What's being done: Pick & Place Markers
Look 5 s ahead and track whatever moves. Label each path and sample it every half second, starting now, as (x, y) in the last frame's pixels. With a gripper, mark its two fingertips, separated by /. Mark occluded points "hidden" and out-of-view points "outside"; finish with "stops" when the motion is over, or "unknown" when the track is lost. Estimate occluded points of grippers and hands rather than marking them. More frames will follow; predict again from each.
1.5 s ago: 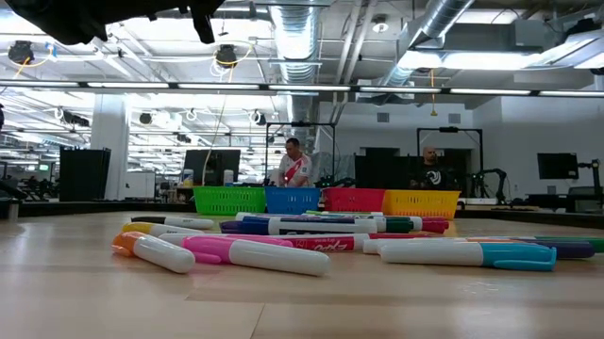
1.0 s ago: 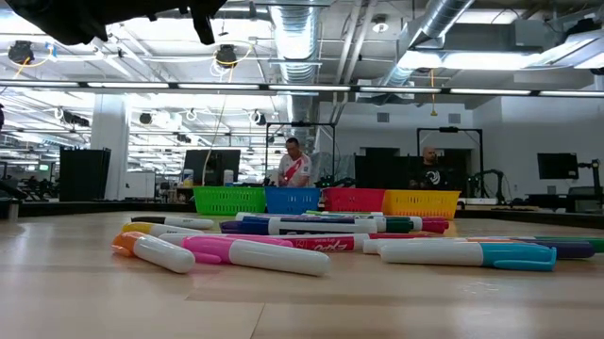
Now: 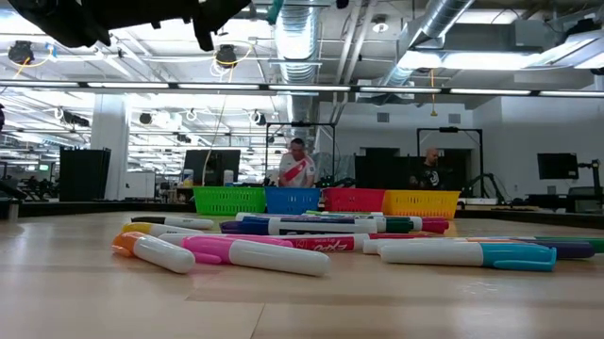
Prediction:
light blue marker: (277, 4) (339, 75) (400, 146) (422, 180) hidden hidden hidden hidden hidden hidden hidden
robot's left gripper: outside (254, 11)/outside (249, 25)/(254, 4) (249, 25)/(254, 4) (249, 26)/(254, 6) (250, 35)/(256, 16) (254, 26)/outside (227, 18)/outside (220, 11)/outside (220, 13)/outside (221, 15)/outside
robot's right gripper: outside (346, 82)/(349, 83) (395, 152)/(397, 151) (410, 186)/(411, 184) (406, 187)/(408, 182) (383, 142)/(390, 138) (343, 84)/(346, 95) (322, 147)/(324, 154) (335, 205)/(338, 204) (344, 235)/(345, 232) (344, 235)/(345, 234)

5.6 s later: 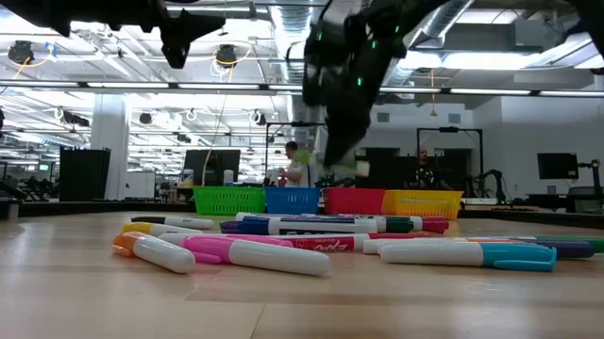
light green marker: (331, 163) (295, 27) (280, 23) (275, 25) (271, 27) (268, 30) (264, 30) (229, 73) (222, 147) (227, 167) (231, 172)
robot's left gripper: (226, 21)/outside (233, 17)/outside (252, 10)/outside (258, 19)/outside (256, 9)/(256, 0) (257, 8)/(257, 2) (253, 4)/outside (228, 53)/(230, 49) (231, 129)/(234, 128) (236, 151)/(239, 152) (233, 151)/(239, 153)
robot's right gripper: (325, 167)/(327, 167) (291, 29)/(292, 33) (271, 14)/(272, 19) (260, 14)/(261, 19) (255, 16)/(257, 21) (255, 14)/(258, 24) (266, 23)/(273, 43) (302, 42)/(311, 64) (315, 57)/(324, 77) (316, 59)/(325, 78) (319, 62)/(329, 81)

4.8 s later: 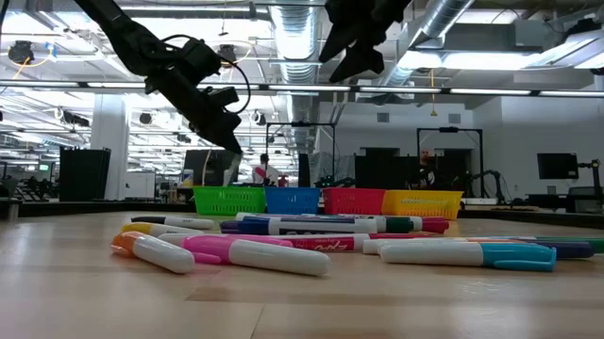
robot's left gripper: (236, 151)/(240, 152) (224, 115)/(232, 114) (220, 71)/(226, 67) (230, 79)/(235, 69) (248, 64)/(253, 49) (256, 114)/(259, 100) (258, 161)/(254, 154) (255, 195)/(250, 191) (249, 205)/(239, 204) (247, 204)/(234, 202) (258, 224)/(246, 227)
robot's right gripper: (321, 62)/(330, 82) (307, 60)/(319, 79) (306, 60)/(318, 80) (306, 60)/(318, 80) (304, 62)/(313, 78) (355, 129)/(357, 141) (358, 137)/(364, 144) (359, 137)/(364, 143) (352, 136)/(356, 141) (330, 123)/(345, 135) (328, 122)/(344, 134)

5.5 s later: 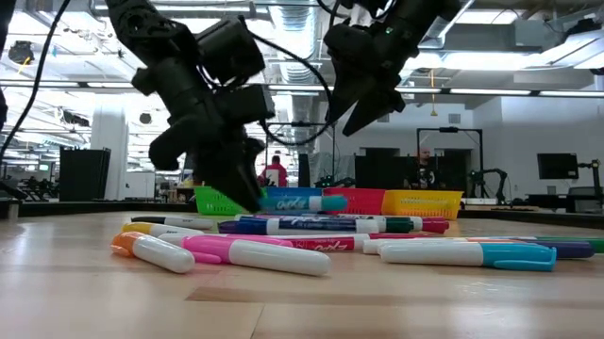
teal Expo marker: (296, 203) (277, 123) (232, 154) hidden hidden hidden hidden hidden hidden hidden hidden
magenta Expo marker: (398, 224) (400, 224) (400, 224) (400, 224) (400, 224) (400, 224) (400, 224) (405, 224) (414, 211) (400, 184) (371, 154)
robot's left gripper: (259, 206)/(254, 208) (250, 128)/(251, 130) (212, 152)/(212, 155) (222, 168)/(222, 177) (235, 114)/(238, 120) (252, 61)/(249, 59) (254, 55)/(250, 50) (254, 53)/(250, 47) (254, 53)/(250, 47) (253, 88)/(243, 81) (284, 109)/(272, 102)
robot's right gripper: (328, 122)/(344, 135) (328, 123)/(344, 135) (327, 122)/(344, 135) (323, 119)/(341, 133) (358, 133)/(371, 147) (429, 180)/(428, 185) (430, 216)/(423, 214) (438, 236)/(433, 233) (488, 214)/(486, 214) (422, 173)/(422, 174) (395, 138)/(396, 140)

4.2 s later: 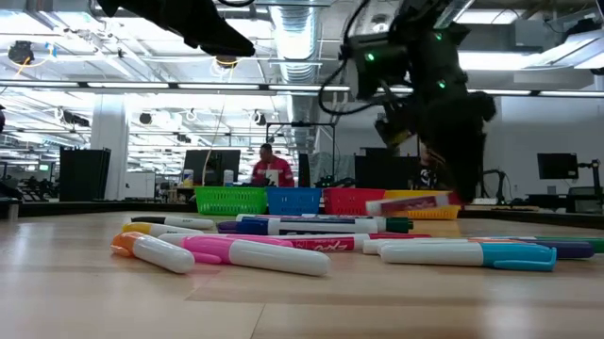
magenta Expo marker: (417, 202) (388, 172) (359, 142) (339, 127) (327, 121) (321, 114) (315, 106) (290, 126) (235, 125) (233, 151) hidden
robot's left gripper: (254, 54)/(251, 48) (259, 113)/(245, 105) (292, 117)/(280, 114) (308, 112)/(299, 110) (309, 115)/(300, 113) (305, 116)/(302, 115) (305, 115)/(303, 115) (279, 133)/(277, 134) (227, 130)/(228, 131) (225, 161)/(225, 163) (226, 158)/(228, 163)
robot's right gripper: (471, 204)/(470, 204) (401, 150)/(402, 151) (395, 137)/(396, 139) (383, 134)/(384, 137) (364, 130)/(365, 133) (351, 116)/(352, 119) (348, 114)/(351, 121) (382, 105)/(384, 123) (385, 107)/(384, 112) (355, 111)/(359, 115) (352, 117)/(357, 119)

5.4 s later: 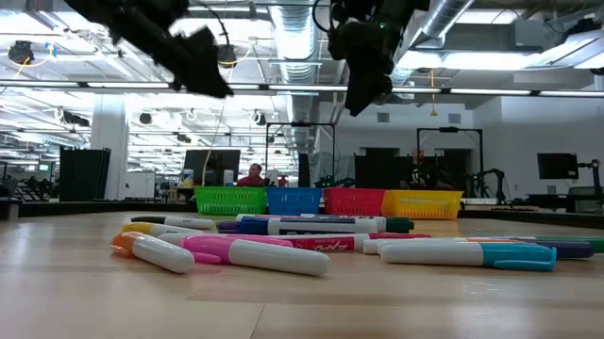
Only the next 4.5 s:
dark green marker: (359, 225) (359, 225) (360, 225) (365, 224) (370, 223) (331, 190) (291, 124) (251, 49) (237, 17) (234, 8)
robot's left gripper: (226, 99)/(233, 96) (207, 58)/(205, 43) (199, 50)/(190, 29) (196, 70)/(188, 48) (198, 70)/(190, 47) (202, 71)/(194, 52) (227, 51)/(221, 35) (239, 40)/(235, 20) (245, 22)/(241, 0) (245, 12)/(244, 4)
robot's right gripper: (347, 108)/(351, 115) (339, 133)/(344, 142) (372, 183)/(374, 190) (390, 230)/(393, 231) (392, 239)/(393, 239) (362, 203)/(364, 205) (289, 114)/(292, 118) (257, 47)/(261, 52) (245, 23)/(248, 29) (239, 16)/(243, 22)

